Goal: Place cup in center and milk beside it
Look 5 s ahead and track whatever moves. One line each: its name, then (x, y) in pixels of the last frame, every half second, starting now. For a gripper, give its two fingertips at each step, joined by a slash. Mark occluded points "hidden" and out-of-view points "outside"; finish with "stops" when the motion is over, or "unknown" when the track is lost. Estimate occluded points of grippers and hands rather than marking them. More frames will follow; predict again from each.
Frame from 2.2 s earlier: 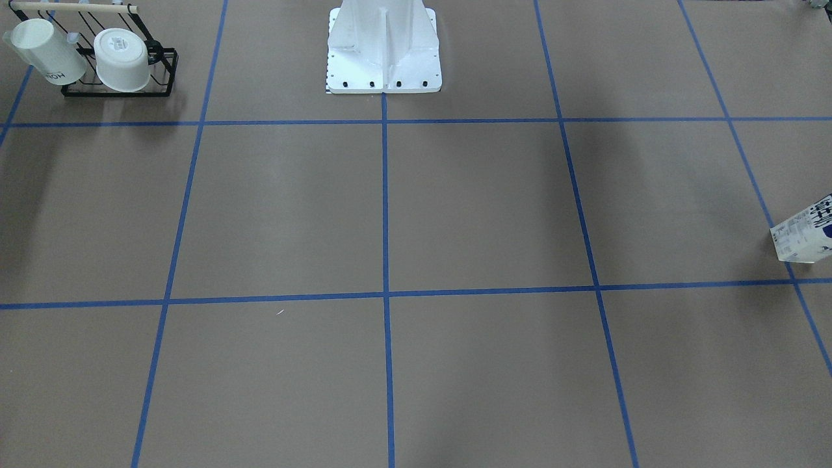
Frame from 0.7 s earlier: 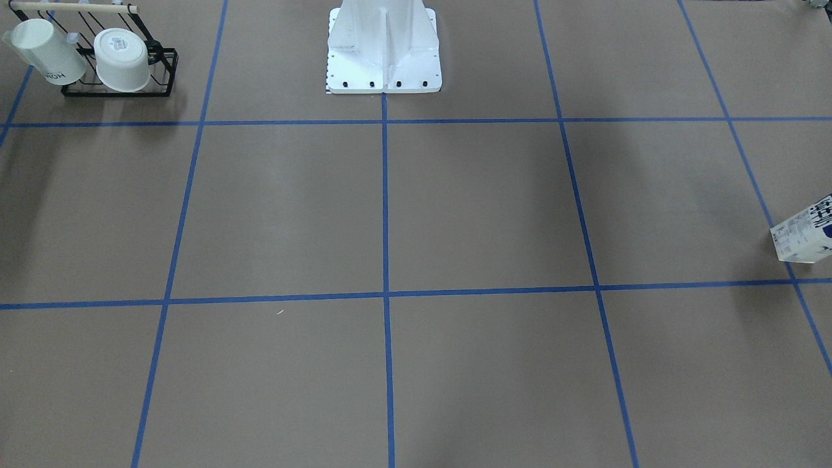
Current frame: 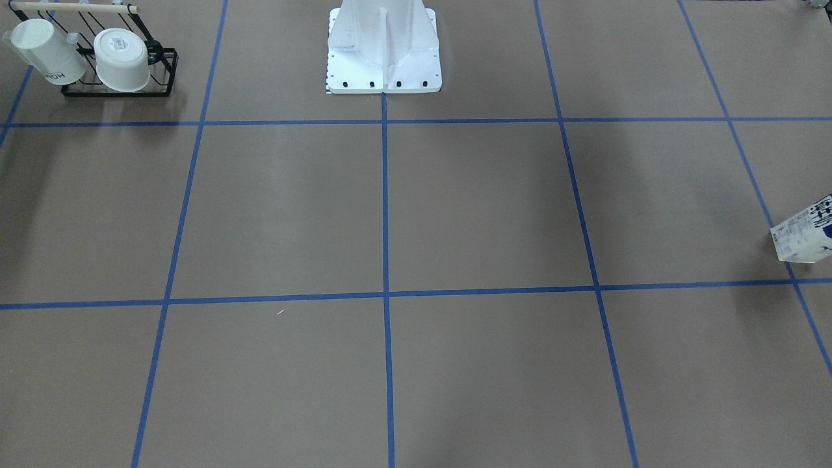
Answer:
white mug with lettering: hidden hidden hidden hidden hidden hidden (1, 244) (77, 235) (198, 221) (310, 207) (366, 203)
robot's right gripper: outside outside outside outside outside outside outside (53, 254)/(52, 253) (201, 231)/(200, 230) (318, 214)/(318, 212) (386, 214)/(386, 212)

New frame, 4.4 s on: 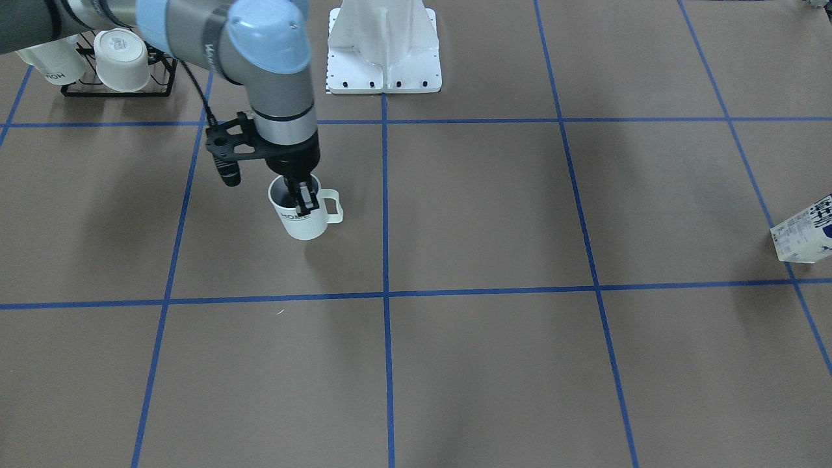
white mug with lettering: (303, 208) (358, 203) (394, 199) (392, 194) stops
robot's right gripper: (304, 213)/(303, 211) (383, 216)/(382, 214) (393, 204)/(392, 202) (387, 203)/(387, 199) (363, 200)/(347, 166) (207, 216)/(160, 182) outside outside stops

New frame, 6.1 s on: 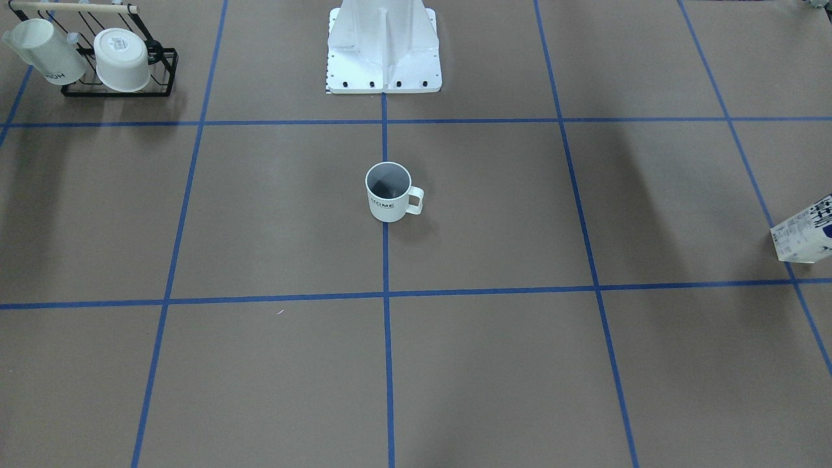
blue and white milk carton: (816, 230) (817, 229) (816, 228) (791, 222) (766, 215) (666, 209) (553, 193) (514, 186) (482, 182) (450, 177) (446, 177)
robot's left gripper: outside outside outside outside (819, 208)/(792, 202) (704, 213)/(679, 209) (585, 182)/(557, 181) (486, 156)/(459, 158) (464, 154)/(438, 155) (463, 152)/(435, 154) (479, 149)/(429, 152)

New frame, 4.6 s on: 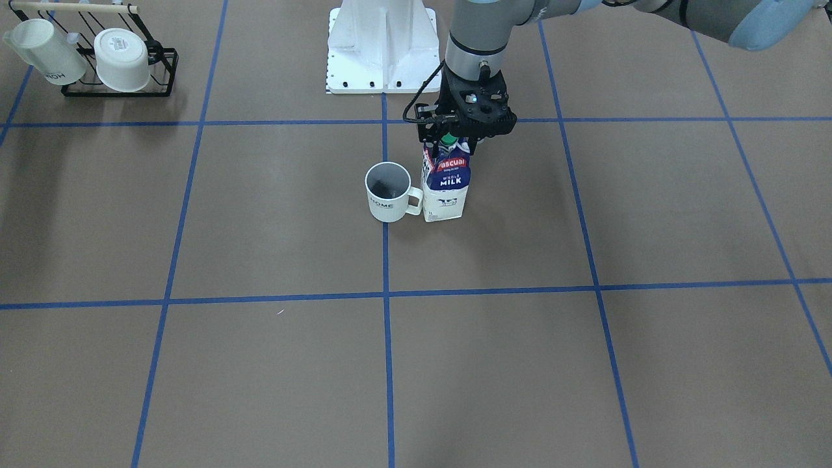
robot's left gripper: (464, 152)/(434, 154) (480, 149)/(430, 152) (529, 158)/(473, 155) (700, 184)/(637, 170) outside outside outside stops

